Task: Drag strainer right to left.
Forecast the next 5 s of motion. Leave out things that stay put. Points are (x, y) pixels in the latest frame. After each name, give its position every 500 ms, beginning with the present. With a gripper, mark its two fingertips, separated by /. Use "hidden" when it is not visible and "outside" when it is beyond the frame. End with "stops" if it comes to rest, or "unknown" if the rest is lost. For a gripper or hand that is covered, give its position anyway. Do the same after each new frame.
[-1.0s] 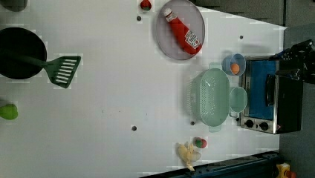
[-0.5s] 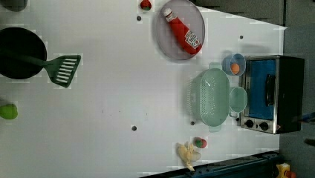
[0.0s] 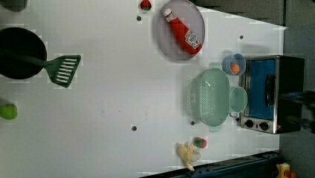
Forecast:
green oval strainer: (210, 97) (210, 97) (210, 97) (208, 97) (204, 95) (195, 94) (182, 97) (175, 93) (163, 94) (148, 91) (134, 95)
black robot gripper: (281, 97)/(285, 118) (214, 99)/(222, 118) (202, 83)/(204, 103) (199, 84)/(199, 106) (196, 84)/(196, 106) (185, 83)/(186, 106) (166, 87)/(169, 109) (160, 83)/(162, 107) (147, 81)/(149, 107) (131, 79)/(133, 106) (114, 84)/(117, 110)

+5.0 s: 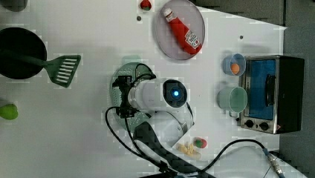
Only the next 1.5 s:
green oval strainer: (133, 95) (125, 97) (123, 95) (123, 95)
black robot gripper: (113, 84)/(116, 110) (104, 84)/(107, 110) (103, 80)/(106, 106) (136, 78)/(144, 104)

